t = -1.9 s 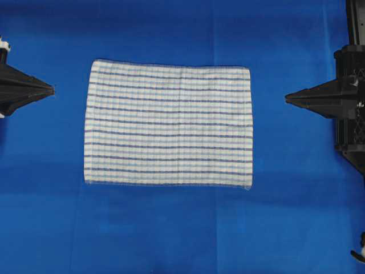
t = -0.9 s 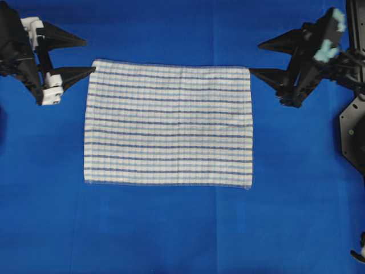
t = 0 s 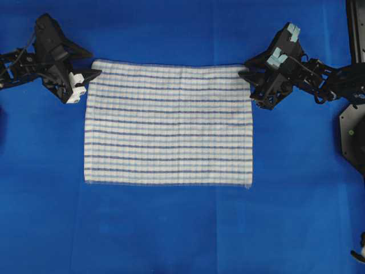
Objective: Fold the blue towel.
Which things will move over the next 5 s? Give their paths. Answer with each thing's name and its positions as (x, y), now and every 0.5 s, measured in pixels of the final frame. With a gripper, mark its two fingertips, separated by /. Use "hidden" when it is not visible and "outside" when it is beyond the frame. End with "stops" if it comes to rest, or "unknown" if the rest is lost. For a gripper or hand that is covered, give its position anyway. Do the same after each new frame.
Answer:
blue-striped white towel: (169, 124) (169, 122) (169, 122) (169, 128) (170, 143) (169, 151) stops
robot's left gripper: (91, 55)/(101, 73) (97, 64)/(99, 68) (100, 62)/(102, 65) (102, 83)/(103, 87) (101, 132)/(101, 136) (94, 148)/(94, 152) (92, 148)/(92, 153) (94, 132)/(88, 166) (96, 106)/(95, 138) (100, 99)/(102, 129) (101, 112)/(102, 121)
robot's right gripper: (240, 74)/(249, 62) (242, 72)/(244, 69) (244, 69)/(246, 66) (245, 88)/(246, 85) (252, 121)/(253, 117) (248, 146)/(249, 143) (242, 157)/(244, 149) (239, 168)/(245, 138) (238, 143)/(246, 114) (237, 131)/(249, 104) (237, 129)/(248, 107)

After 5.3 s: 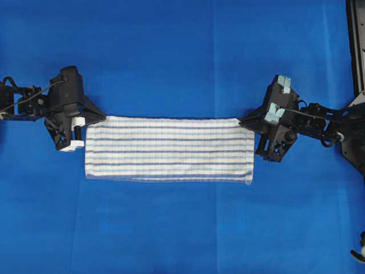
blue-striped white towel: (169, 150) (169, 150) (170, 138) (171, 134) (178, 123) (187, 109) (197, 99) (209, 97) (216, 97) (204, 106) (193, 107)
robot's left gripper: (104, 117)/(104, 119) (104, 116)/(104, 119) (100, 120)/(100, 124) (95, 122)/(95, 125) (116, 136)/(115, 139) (149, 159)/(149, 163) (190, 169)/(190, 173) (218, 174)/(218, 178) (233, 177)/(232, 180) (208, 177)/(207, 181) (190, 187)/(187, 202)
robot's right gripper: (242, 124)/(243, 122) (241, 123)/(241, 121) (247, 128)/(247, 126) (251, 130)/(251, 129) (249, 93)/(249, 92) (238, 47)/(239, 45) (210, 23)/(211, 22) (208, 10)/(209, 9) (211, 12)/(212, 10) (190, 21)/(191, 19) (176, 21)/(177, 19)

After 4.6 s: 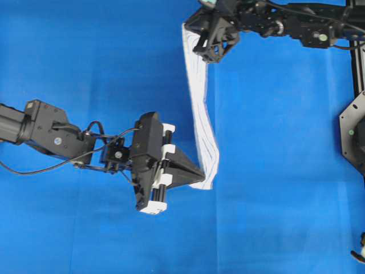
blue-striped white towel: (201, 108) (191, 106) (181, 104) (176, 103) (176, 103) (176, 103) (176, 102) (177, 100) (177, 99) stops
robot's left gripper: (203, 179)/(203, 183) (187, 181)/(185, 202) (174, 161)/(171, 195) (158, 116)/(156, 152) (134, 68)/(140, 101) (137, 39)/(146, 70) (147, 15)/(160, 41) (151, 13)/(165, 37) (161, 24)/(163, 28) (162, 26)/(164, 29) (161, 21)/(162, 24)
robot's right gripper: (184, 22)/(185, 20) (176, 23)/(178, 19) (168, 34)/(185, 7) (193, 29)/outside (227, 40)/(246, 11) (215, 36)/(235, 9) (204, 34)/(225, 12) (199, 36)/(222, 18) (205, 30)/(210, 26) (206, 30)/(208, 28) (204, 23)/(207, 21)

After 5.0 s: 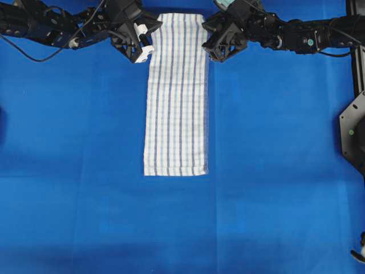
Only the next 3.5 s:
blue-striped white towel: (177, 96) (177, 113) (176, 127) (176, 135) (176, 136) stops
robot's left gripper: (161, 21)/(162, 24) (161, 57)/(163, 61) (154, 122)/(155, 125) (154, 154)/(154, 157) (154, 155)/(154, 159) (155, 136)/(153, 171) (148, 134)/(145, 168) (113, 118)/(107, 156)
robot's right gripper: (204, 23)/(207, 21) (200, 58)/(202, 56) (199, 109)/(201, 106) (198, 136)/(199, 133) (198, 140)/(200, 137) (193, 154)/(205, 124) (202, 147)/(211, 115) (253, 135)/(255, 95)

